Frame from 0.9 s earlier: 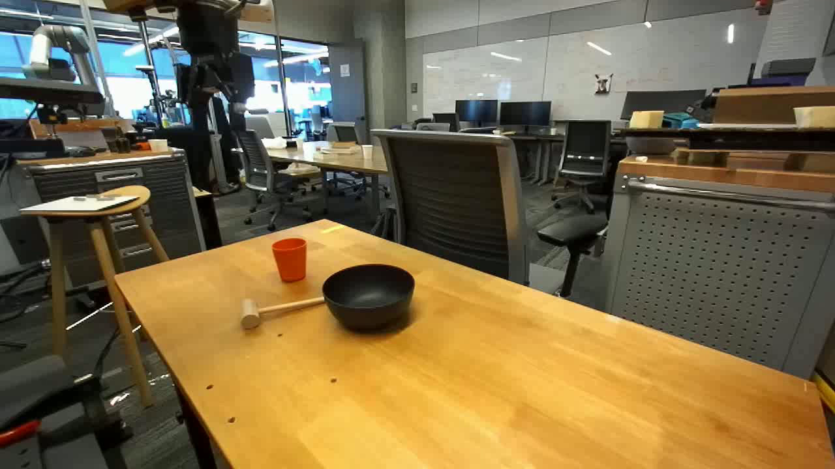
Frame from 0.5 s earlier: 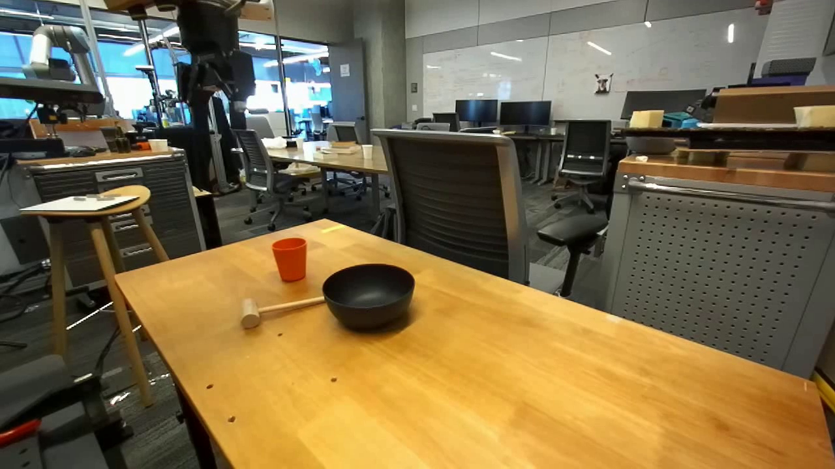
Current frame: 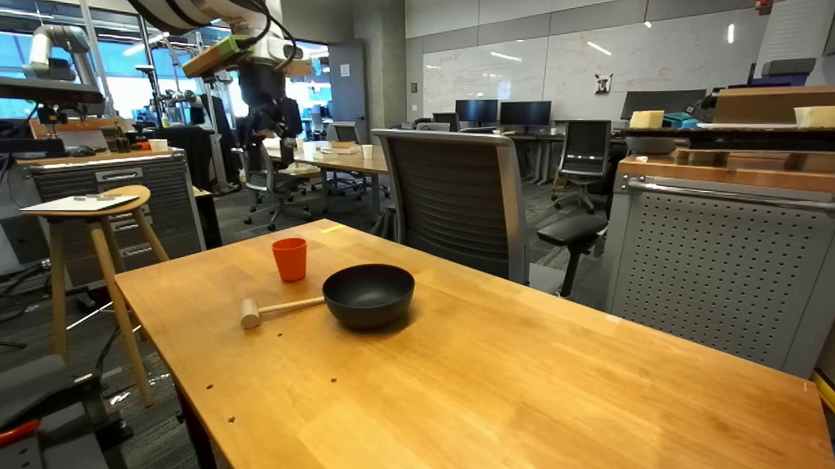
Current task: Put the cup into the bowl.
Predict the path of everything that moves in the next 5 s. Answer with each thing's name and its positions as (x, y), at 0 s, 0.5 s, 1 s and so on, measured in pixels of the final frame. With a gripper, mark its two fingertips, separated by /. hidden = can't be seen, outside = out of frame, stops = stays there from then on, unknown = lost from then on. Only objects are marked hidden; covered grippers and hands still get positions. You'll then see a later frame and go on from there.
orange plastic cup: (290, 259) (290, 259) (290, 259) (290, 259) (287, 257) (297, 235) (310, 213) (303, 223) (314, 241) (328, 256) (342, 269)
gripper: (289, 162)/(259, 171) (309, 208)/(279, 210) (316, 233)/(286, 232) (309, 253)/(284, 249) (296, 256)/(289, 255) (302, 239)/(299, 238) (323, 187)/(321, 187) (296, 206)/(295, 206) (304, 240)/(304, 239) (314, 254)/(316, 253) (312, 272)/(314, 270)

